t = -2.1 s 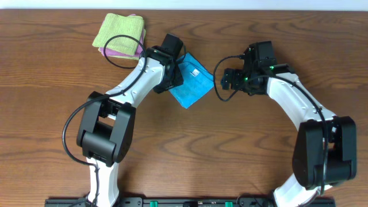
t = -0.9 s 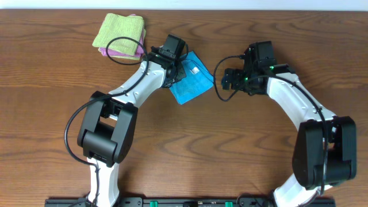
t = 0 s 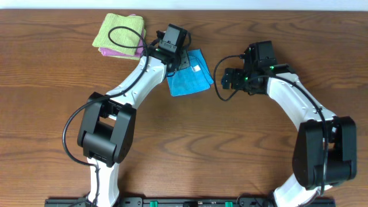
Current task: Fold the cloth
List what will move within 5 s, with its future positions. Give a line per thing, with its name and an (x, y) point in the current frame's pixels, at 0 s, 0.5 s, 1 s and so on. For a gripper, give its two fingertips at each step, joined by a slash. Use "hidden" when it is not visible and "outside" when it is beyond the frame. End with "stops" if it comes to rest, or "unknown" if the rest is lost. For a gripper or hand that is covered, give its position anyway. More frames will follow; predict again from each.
blue cloth: (187, 73) (187, 74) (187, 74) (189, 73) (192, 72) (196, 67) (199, 60) (200, 59) (200, 60) (201, 66) (201, 75)
robot's left gripper: (175, 62)/(181, 60) (162, 66)/(178, 63) (153, 80)/(174, 73) (153, 81)/(173, 72) (152, 81)/(174, 71) (152, 81)/(174, 71) (161, 60)/(185, 55) (173, 34)/(195, 43) (193, 54)/(211, 68) (181, 64)/(202, 75) (185, 87)/(208, 82)
robot's right gripper: (222, 81)/(246, 85) (219, 78)/(243, 80) (203, 85)/(220, 80) (192, 83)/(208, 74) (192, 87)/(208, 74) (204, 74)/(223, 59) (207, 70)/(230, 55) (268, 62)/(298, 72) (289, 80)/(321, 93) (289, 81)/(322, 93) (289, 84)/(321, 96)

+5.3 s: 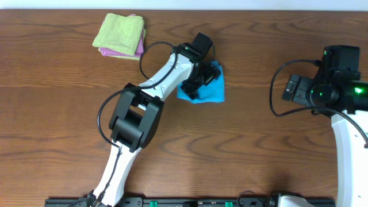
blue cloth: (202, 82) (219, 72) (209, 68) (209, 68) (209, 68) (212, 68) stops
robot's left gripper: (200, 96)/(217, 79) (220, 85)/(235, 66) (206, 67)/(223, 51) (187, 75)/(210, 68) (186, 81)/(208, 74) (194, 85)/(215, 74) (189, 85)/(210, 75) (169, 75)/(191, 63) stops
robot's right gripper: (288, 89)/(320, 102) (288, 90)/(320, 102) (288, 84)/(320, 96) (286, 84)/(318, 96) (286, 85)/(318, 96) (285, 85)/(318, 96) (278, 85)/(311, 90) (273, 124)/(310, 116) (269, 145)/(305, 140) (269, 146)/(304, 142) (273, 118)/(309, 114)

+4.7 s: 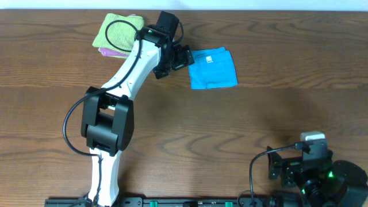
robot's left gripper: (168, 72)/(191, 63) (168, 73)/(190, 64) (168, 73)/(190, 64) (167, 75)/(190, 66) (167, 75)/(190, 66) (183, 73)/(204, 59) (206, 93)/(223, 77) (198, 86)/(217, 70) (185, 88)/(205, 73) (188, 88)/(207, 73) (192, 87)/(205, 76)
robot's right gripper: (268, 145)/(304, 141) (266, 126)/(299, 122) (257, 141)/(288, 138) (255, 148)/(284, 145) stops

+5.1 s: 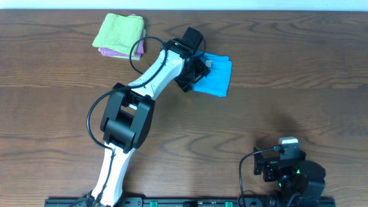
blue cloth: (208, 74) (208, 74) (208, 73) (207, 72) (204, 71) (199, 70) (194, 69) stops
robot's left gripper: (192, 87)/(205, 76) (196, 85)/(199, 83) (201, 75)/(202, 74) (192, 79)/(192, 79) (192, 76)/(192, 76) (179, 69)/(180, 69) (158, 64)/(178, 59) (159, 68)/(182, 61) (173, 65)/(193, 52) (177, 54)/(200, 54) (180, 46)/(200, 55)

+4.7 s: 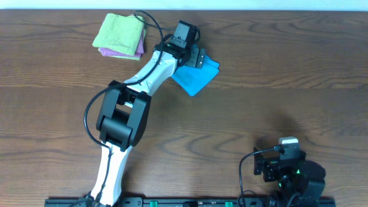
blue cloth: (194, 69) (194, 69) (194, 69) (195, 69) (195, 69) (195, 68) (198, 63) (199, 63) (199, 61) (200, 58) (199, 57)
robot's left gripper: (177, 51)/(200, 57) (181, 50)/(200, 59) (187, 51)/(199, 57) (191, 53)/(200, 57) (187, 51)/(202, 58) (193, 53)/(193, 54) (198, 42)/(198, 42) (200, 42)/(201, 43) (199, 39)/(200, 39) (198, 37)/(199, 38) (198, 35)/(198, 36)

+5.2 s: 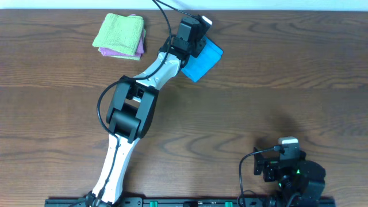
blue cloth: (199, 57) (199, 58) (199, 58) (199, 58) (199, 58) (199, 56) (199, 55) (185, 47) (153, 19) (130, 11) (112, 11)
robot's left gripper: (194, 33)/(198, 36) (184, 29)/(204, 41) (159, 48)/(179, 31) (181, 81)/(191, 60) (183, 77)/(193, 56) (184, 74)/(195, 54) (189, 66)/(190, 66) (179, 52)/(179, 49) (159, 7)/(159, 6) outside (110, 4)/(110, 3)

